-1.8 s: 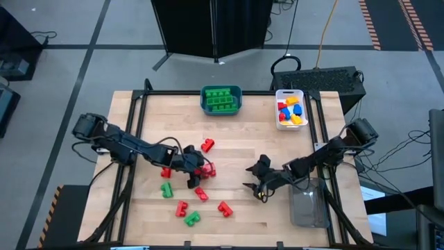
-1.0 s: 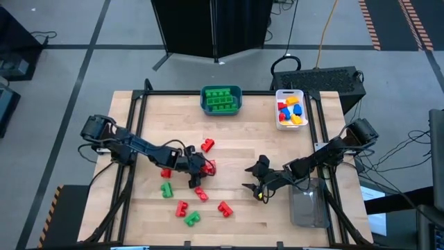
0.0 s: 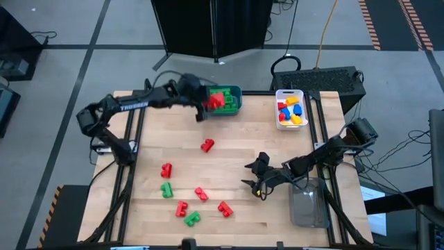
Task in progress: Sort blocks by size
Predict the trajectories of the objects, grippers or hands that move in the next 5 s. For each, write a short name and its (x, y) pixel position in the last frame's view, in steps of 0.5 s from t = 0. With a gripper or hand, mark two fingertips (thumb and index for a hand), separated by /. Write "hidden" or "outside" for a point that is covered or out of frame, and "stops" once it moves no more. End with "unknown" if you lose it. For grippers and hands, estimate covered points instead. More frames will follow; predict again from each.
large red block: (214, 101) (218, 87) (220, 90) (222, 95) stops
small red block: (207, 145) (207, 145) (207, 145) (207, 145) (207, 145) (207, 145) (207, 145) (209, 146) (210, 150) (212, 157) (215, 160)
human hand: outside (186, 231)/(178, 225) (189, 234)/(186, 226) (192, 236)/(194, 223) (187, 244)/(184, 233) outside outside outside outside outside outside
robot's left gripper: (211, 98)/(213, 107) (214, 81)/(217, 90) (216, 86)/(218, 95) (218, 92)/(219, 102) (211, 84)/(215, 97) (206, 102)/(210, 115) (199, 126)/(203, 138) (199, 124)/(203, 136) (210, 132)/(213, 144) (213, 137)/(215, 150) (210, 135)/(213, 148)
robot's right gripper: (241, 180)/(244, 167) (239, 170)/(243, 158) (240, 168)/(245, 156) (240, 168)/(245, 156) (238, 168)/(241, 156) (221, 153)/(224, 140) (212, 150)/(213, 137) (213, 147)/(214, 135) (219, 155)/(219, 143) (216, 163)/(215, 150) (214, 165)/(213, 153)

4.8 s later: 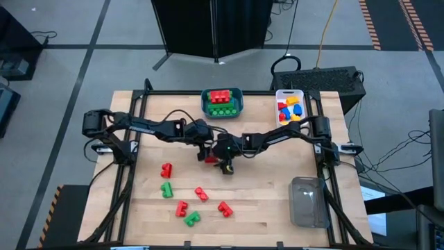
small red block: (212, 158) (220, 163) (228, 168) (237, 172) (267, 183) hidden (307, 203) (302, 201) hidden hidden hidden
robot's left gripper: (212, 136)/(214, 149) (207, 133)/(211, 147) (198, 135)/(203, 149) (200, 145)/(204, 160) (206, 150)/(209, 165) (212, 155)/(215, 169) (213, 166)/(214, 181) (212, 167)/(214, 182) (212, 166)/(214, 182) (215, 175)/(216, 190) (218, 182)/(218, 197)
robot's right gripper: (213, 164)/(212, 152) (213, 163)/(213, 154) (216, 163)/(216, 157) (239, 174)/(238, 167) (272, 185)/(271, 178) (298, 194)/(299, 186) (312, 202)/(315, 194) (307, 206)/(311, 195) (290, 203)/(293, 192) (257, 204)/(261, 193) (234, 210)/(236, 199)

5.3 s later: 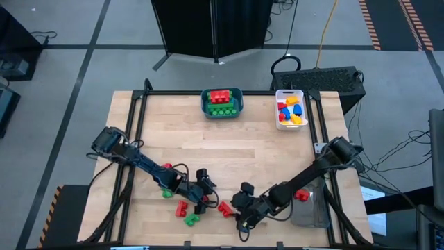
small red block: (225, 209) (226, 209) (226, 208) (228, 206) (253, 197) (284, 187) (302, 186) (307, 197) (309, 196) (312, 196) hidden
robot's left gripper: (217, 187)/(216, 202) (217, 191)/(216, 207) (218, 191)/(217, 207) (218, 190)/(217, 205) (217, 189)/(216, 204) (212, 185)/(213, 200) (210, 187)/(211, 203) (208, 189)/(209, 204) (208, 191)/(207, 206) (198, 185)/(195, 201) (201, 184)/(195, 197)
robot's right gripper: (229, 213)/(231, 202) (225, 215)/(227, 204) (226, 213)/(228, 203) (228, 209)/(229, 204) (254, 201)/(256, 195) (286, 193)/(289, 188) (304, 192)/(308, 187) (310, 202)/(314, 198) (309, 202)/(317, 196) (304, 194)/(311, 188) (301, 193)/(308, 186)

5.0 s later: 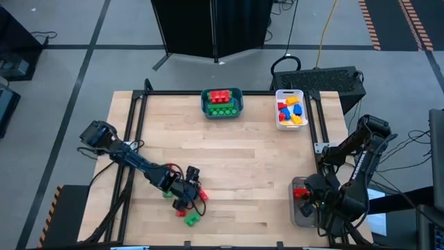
small red block: (201, 194) (202, 194) (204, 193) (203, 194) (203, 192) (203, 192) (208, 193) (215, 195) (216, 196) (228, 194) (254, 194)
robot's left gripper: (201, 184)/(195, 197) (204, 186)/(200, 198) (210, 189)/(208, 196) (207, 190)/(205, 196) (202, 184)/(198, 197) (200, 187)/(198, 194) (208, 189)/(207, 194) (215, 192)/(214, 197) (216, 193)/(215, 197) (215, 190)/(213, 200) (184, 171)/(188, 181)
robot's right gripper: (301, 193)/(308, 186) (280, 199)/(284, 189) (257, 200)/(260, 189) (246, 200)/(248, 190) (228, 196)/(230, 185) (217, 196)/(219, 186) (214, 200)/(216, 189) (214, 201)/(216, 186) (215, 199)/(216, 193) (223, 197)/(224, 192) (252, 197)/(253, 192)

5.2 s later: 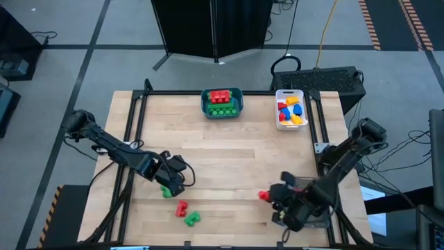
small red block: (266, 196) (280, 200) (293, 204) (307, 208) (304, 213) (302, 215) (302, 215) (302, 215) hidden hidden hidden
small red block: hidden hidden hidden hidden (166, 170) (166, 170) (167, 170) (173, 172) (191, 178) (206, 185) (215, 191)
robot's left gripper: (180, 170)/(184, 179) (177, 168)/(181, 177) (172, 166)/(177, 175) (171, 167)/(176, 176) (168, 168)/(173, 177) (160, 163)/(167, 169) (160, 169)/(168, 175) (168, 169)/(172, 174) (197, 173)/(198, 179) (205, 186)/(204, 192) (217, 196)/(216, 202)
robot's right gripper: (265, 200)/(266, 194) (293, 196)/(296, 191) (301, 199)/(304, 194) (309, 212)/(312, 206) (307, 191)/(316, 183) (299, 188)/(308, 180) (294, 193)/(302, 185) (287, 194)/(295, 185) (267, 205)/(271, 192) (244, 208)/(242, 196) (235, 206)/(231, 195)

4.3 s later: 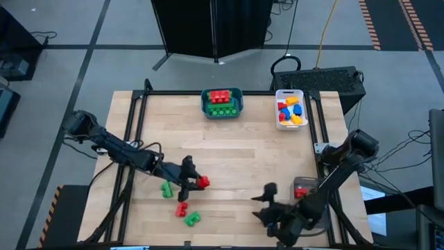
small red block: (202, 183) (211, 189) (220, 195) (230, 201) (230, 202) (235, 199) (251, 197) (273, 198) (296, 200) (305, 205) (301, 207)
robot's left gripper: (204, 180)/(204, 187) (210, 193)/(209, 199) (224, 200)/(222, 206) (231, 200)/(229, 207) (232, 201)/(229, 207) (231, 198)/(227, 207) (218, 184)/(218, 194) (198, 183)/(201, 195) (180, 179)/(184, 191) (177, 180)/(180, 193) (170, 177)/(174, 190)
robot's right gripper: (253, 211)/(253, 198) (238, 206)/(235, 194) (232, 203)/(229, 192) (232, 209)/(227, 198) (231, 207)/(228, 200) (232, 205)/(230, 199) (251, 196)/(249, 189) (284, 192)/(283, 184) (304, 201)/(304, 193) (304, 204)/(306, 195) (306, 203)/(309, 191)

